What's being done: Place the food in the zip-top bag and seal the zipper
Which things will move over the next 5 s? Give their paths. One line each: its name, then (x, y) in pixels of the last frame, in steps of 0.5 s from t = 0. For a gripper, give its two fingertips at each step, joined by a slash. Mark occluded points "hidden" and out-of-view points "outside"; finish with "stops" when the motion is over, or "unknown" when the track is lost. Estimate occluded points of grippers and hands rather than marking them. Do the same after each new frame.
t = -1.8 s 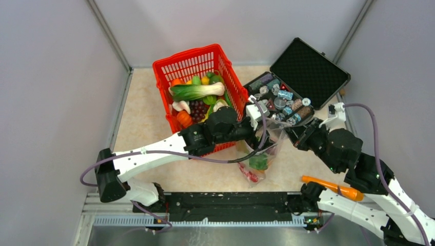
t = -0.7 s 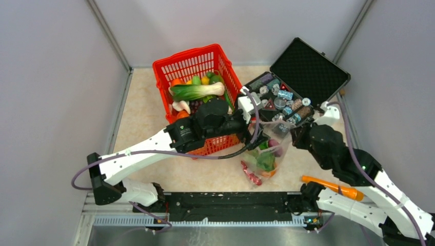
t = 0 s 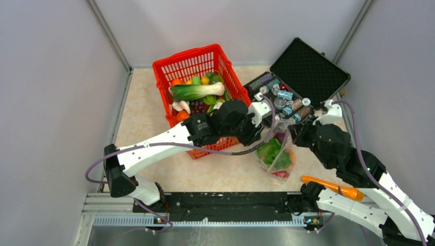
long thin green pepper: (207, 124) (207, 124) (207, 124) (207, 124) (205, 126) (202, 123) (202, 119) (225, 107) (245, 117) (263, 124) (274, 132)
robot's left gripper: (257, 133)/(261, 138) (257, 127)/(265, 138) (217, 96)/(235, 106) (205, 105)/(218, 109) (208, 120)/(213, 121) (209, 114)/(210, 114) (207, 104)/(209, 104) (230, 101)/(231, 103) (250, 116)/(249, 118) (265, 119)/(265, 122) (282, 129)/(282, 131)

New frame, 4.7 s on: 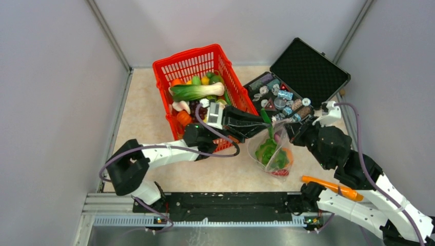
long thin green pepper: (268, 124) (277, 136) (276, 151) (275, 152) (275, 154) stops
robot's left gripper: (271, 121)/(271, 124) (283, 129)/(283, 132) (285, 130)/(285, 145) (275, 114)/(278, 138) (224, 92)/(243, 108) (191, 94)/(211, 97) (185, 95)/(204, 102) (177, 106)/(192, 117) (176, 109)/(191, 120) (176, 113)/(191, 124) (180, 115)/(189, 121)

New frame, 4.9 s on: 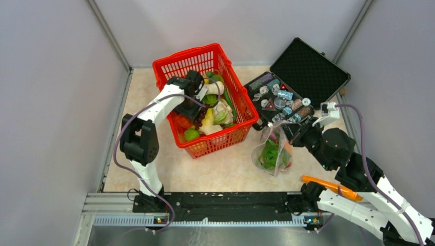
clear zip-top bag: (273, 149) (272, 148) (271, 147) (270, 147) (270, 147) (271, 147) (268, 148) (264, 144) (258, 146) (260, 145) (265, 144)
long thin green pepper: (273, 156) (272, 155) (271, 154) (269, 154) (270, 155) (272, 156) (267, 154) (261, 149) (254, 152) (256, 150) (262, 149)
small orange pumpkin: (183, 119) (182, 110) (203, 99) (241, 124) (260, 143) (262, 145) (268, 140) hidden (270, 134) (271, 131) (274, 130)
robot's left gripper: (181, 117)/(190, 122) (176, 106)/(187, 112) (195, 99)/(205, 106) (238, 118)/(241, 131) (255, 137)/(255, 152) (258, 140)/(259, 154) (260, 130)/(265, 143) (263, 123)/(271, 135) (262, 116)/(274, 136) (262, 115)/(273, 136) (268, 119)/(279, 140)

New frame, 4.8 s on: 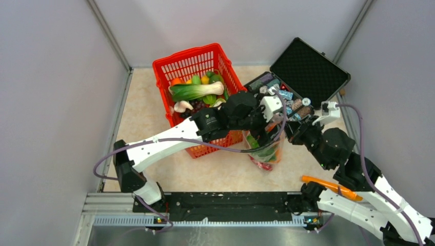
long thin green pepper: (259, 148) (267, 151) (269, 152) stops
small orange pumpkin: (272, 128) (278, 133) stops
robot's left gripper: (268, 118)/(279, 138) (259, 112)/(270, 134) (228, 94)/(246, 110) (193, 97)/(212, 100) (195, 116)/(212, 123) (195, 127)/(210, 136) (191, 134)/(206, 144) (191, 136)/(205, 146) (193, 141)/(204, 147) (201, 140)/(207, 144) (198, 127)/(206, 131)

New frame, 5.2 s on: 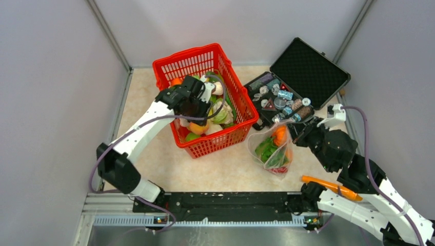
clear zip-top bag: (271, 147) (269, 147) (269, 147) (270, 147) (270, 147) (271, 147) (272, 146) (272, 145) (267, 140) (269, 137) (277, 141)
long thin green pepper: (271, 153) (270, 153) (270, 153) (270, 153) (270, 153) (271, 154) (271, 153) (272, 150) (269, 145) (270, 140) (278, 145)
small orange pumpkin: (280, 135) (278, 135) (277, 135) (277, 135) (277, 134) (277, 134) (277, 134) (276, 133) (271, 127) (276, 125) (287, 130)
yellow-red peach: (198, 125) (209, 110) (236, 115) (257, 134) (263, 138) (268, 141) (265, 144) (265, 156) (259, 151) (266, 150) (275, 155)
robot's left gripper: (198, 120)/(205, 124) (200, 105)/(208, 109) (223, 106)/(228, 111) (253, 129)/(255, 137) (260, 134)/(263, 143) (265, 137)/(268, 146) (260, 135)/(264, 144) (257, 128)/(267, 146) (241, 127)/(254, 142) (236, 141)/(249, 151) (240, 157)/(252, 170)
robot's right gripper: (288, 123)/(288, 123) (286, 122)/(286, 122) (284, 122)/(284, 122) (283, 122)/(283, 122) (283, 122)/(283, 122) (283, 122)/(283, 122) (283, 122)/(283, 122) (283, 122)/(283, 122) (275, 113)/(275, 113) (282, 111)/(282, 111) (296, 116)/(296, 116)

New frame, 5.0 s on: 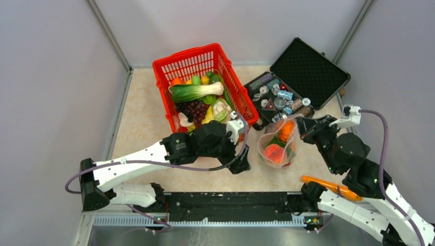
clear zip-top bag: (277, 141) (280, 141) (277, 140) (275, 139) (273, 139) (265, 140) (251, 139) (248, 139) (242, 139) (242, 138) (247, 139)
red plastic basket: (205, 101) (198, 87) (193, 80) stops
long thin green pepper: (278, 145) (282, 146) (278, 145) (276, 143) (273, 143) (265, 144) (251, 145) (248, 145) (243, 145) stops
small orange pumpkin: (287, 130) (283, 129) (280, 128) (277, 127) (275, 126) (270, 130) (262, 132) (262, 136) (259, 136) (257, 137) (260, 141)
yellow-red peach: (275, 155) (282, 157) (277, 155) (273, 153) (269, 152) (255, 150) (238, 146) (235, 143) (230, 140) stops
robot's left gripper: (237, 154)/(250, 168) (216, 127)/(234, 134) (233, 138)/(246, 148) (245, 138)/(256, 145) (252, 142)/(258, 146) (251, 140)/(251, 140) (236, 126)/(236, 126) (236, 124)/(236, 124) (231, 118)/(231, 118) (235, 116)/(235, 116) (241, 113)/(241, 113)
robot's right gripper: (298, 116)/(298, 116) (290, 116)/(290, 116) (285, 113)/(285, 113) (281, 112)/(281, 112) (279, 111)/(279, 111) (270, 113)/(270, 113) (264, 124)/(276, 116) (267, 127)/(279, 115) (281, 101)/(294, 93) (268, 114)/(270, 103) (264, 119)/(263, 111)

